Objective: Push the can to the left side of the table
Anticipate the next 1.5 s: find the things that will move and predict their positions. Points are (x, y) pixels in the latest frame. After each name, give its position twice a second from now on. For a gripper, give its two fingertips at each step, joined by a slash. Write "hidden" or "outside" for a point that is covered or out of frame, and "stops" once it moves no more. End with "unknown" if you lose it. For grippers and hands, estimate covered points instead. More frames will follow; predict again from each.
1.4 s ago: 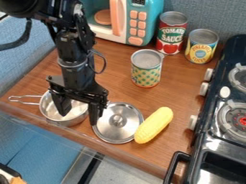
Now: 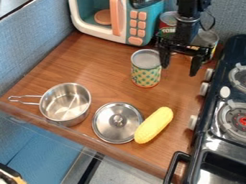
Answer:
yellow can with green dots: (146, 68) (137, 67) (118, 64) (101, 61)
black robot gripper: (165, 68)/(192, 76) (153, 70)/(179, 77) (133, 72)/(157, 80) (115, 73)/(136, 82)

